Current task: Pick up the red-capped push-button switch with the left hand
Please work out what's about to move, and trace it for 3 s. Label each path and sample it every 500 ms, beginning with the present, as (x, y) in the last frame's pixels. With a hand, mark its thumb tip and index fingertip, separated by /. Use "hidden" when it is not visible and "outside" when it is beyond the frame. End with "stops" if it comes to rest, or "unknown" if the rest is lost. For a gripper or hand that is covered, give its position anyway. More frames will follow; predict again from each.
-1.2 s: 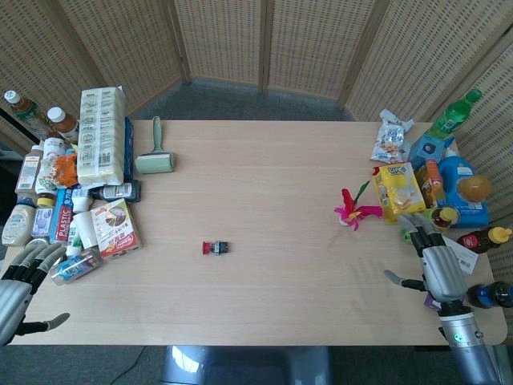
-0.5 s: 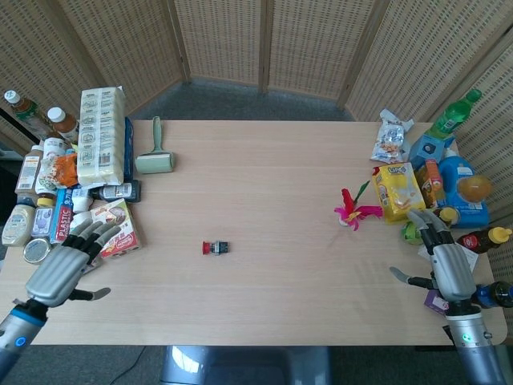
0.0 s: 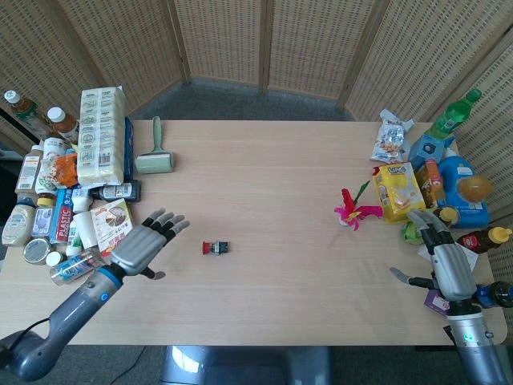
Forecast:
red-capped push-button switch: (215, 248) (215, 248) (215, 248) (215, 248) (214, 248) (212, 247) (211, 237)
left hand: (165, 274)/(189, 222) (192, 269)/(218, 225) (203, 265)/(224, 225) (208, 262)/(223, 230) (211, 259)/(223, 234) (212, 254)/(220, 239) (210, 244)/(216, 229)

